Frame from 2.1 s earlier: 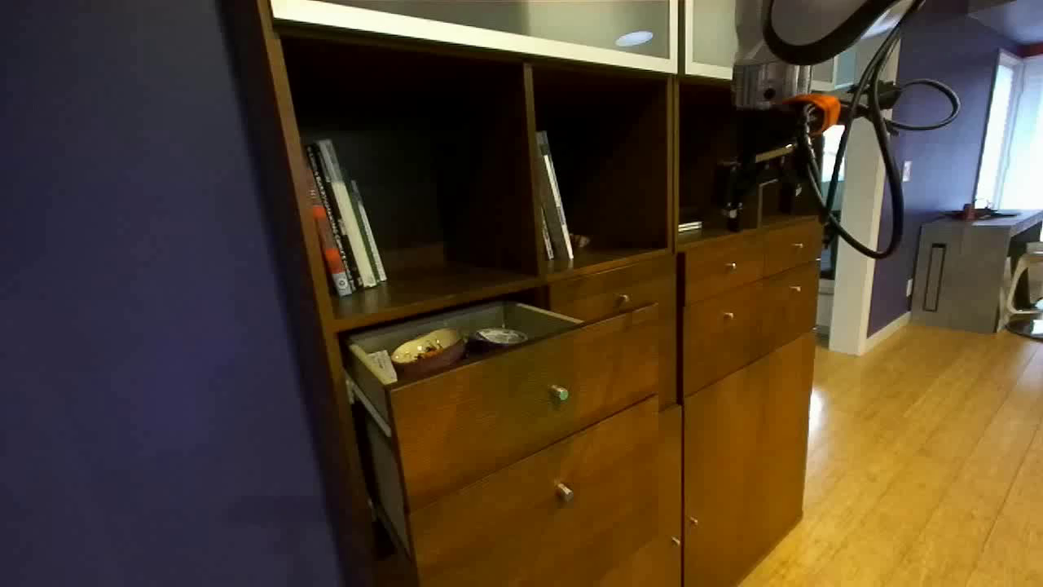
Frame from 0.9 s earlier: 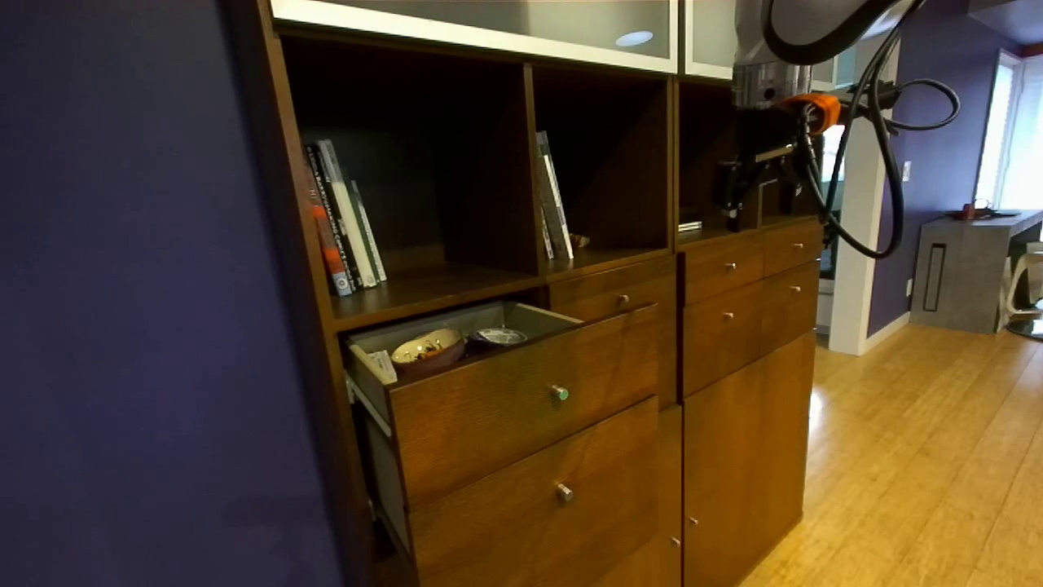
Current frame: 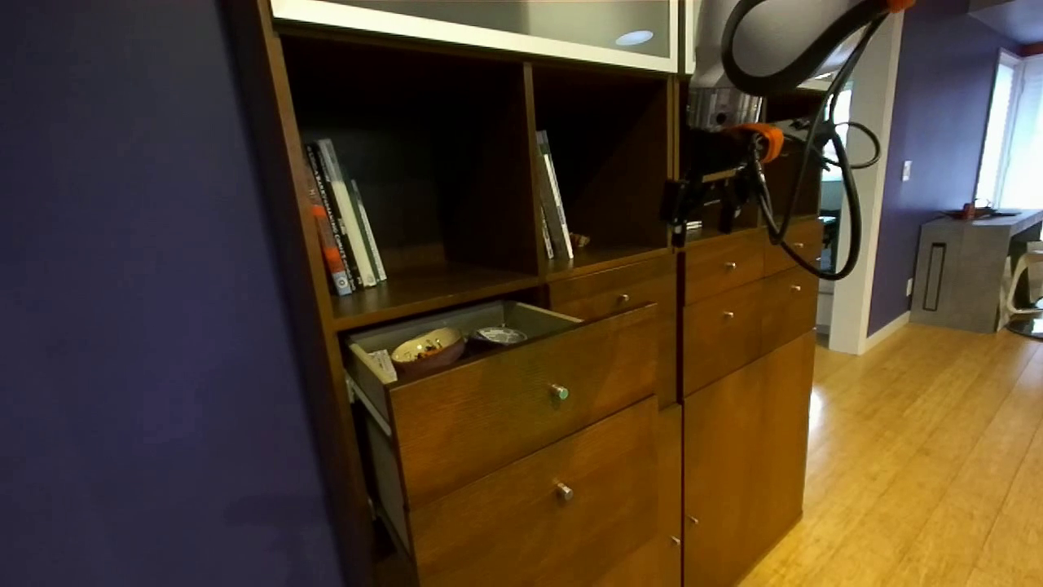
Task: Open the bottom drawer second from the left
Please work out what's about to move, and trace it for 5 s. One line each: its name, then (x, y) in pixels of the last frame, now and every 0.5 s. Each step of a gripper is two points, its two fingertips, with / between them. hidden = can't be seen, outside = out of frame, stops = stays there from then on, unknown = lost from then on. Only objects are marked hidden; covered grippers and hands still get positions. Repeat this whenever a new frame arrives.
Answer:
wooden drawer with metal knob: (623, 372) (623, 372) (623, 372) (623, 372) (623, 372) (623, 372) (623, 372) (623, 372) (623, 372) (636, 376) (663, 386)
gripper: (724, 232)/(680, 245) (679, 286)/(638, 293) (689, 324)/(653, 332) (687, 331)/(653, 340) (672, 335)/(643, 346) (652, 347)/(625, 357) (639, 360)/(624, 366) (629, 366)/(625, 367) (629, 365)/(625, 366) (644, 370)/(640, 371) (683, 384)/(678, 385)

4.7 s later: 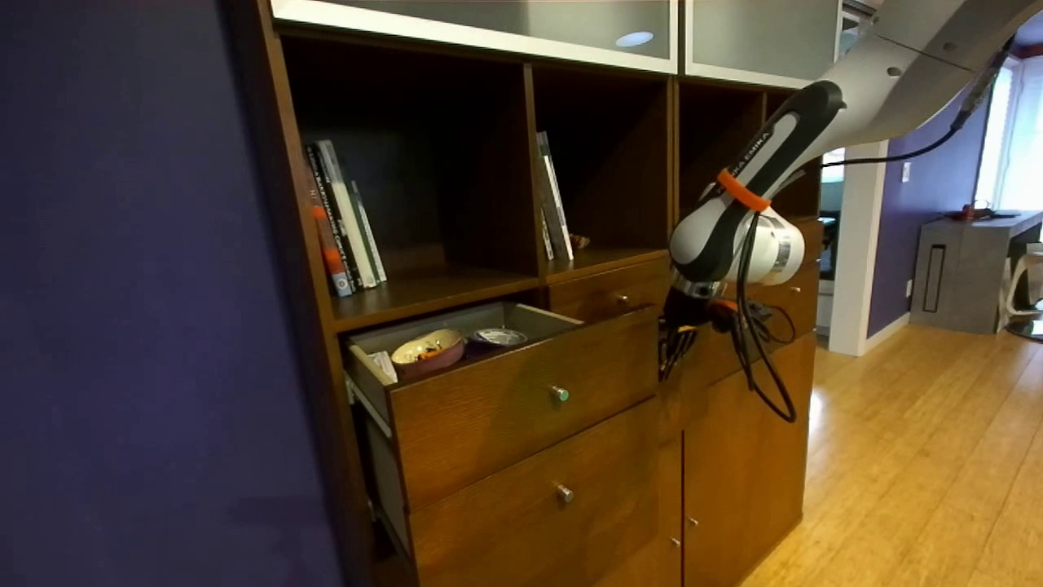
wooden drawer with metal knob: (649, 382) (674, 390) (686, 396) (687, 396) (688, 396) (688, 396) (688, 396) (688, 396) (692, 400) (697, 402) (700, 405)
gripper: (661, 376)/(657, 378) (696, 388)/(691, 390) (719, 408)/(712, 412) (747, 430)/(729, 444) (759, 354)/(735, 361) (730, 285)/(704, 291) (704, 301)/(679, 310) (700, 332)/(676, 342) (705, 347)/(682, 356) (727, 355)/(704, 363) (716, 327)/(690, 336)

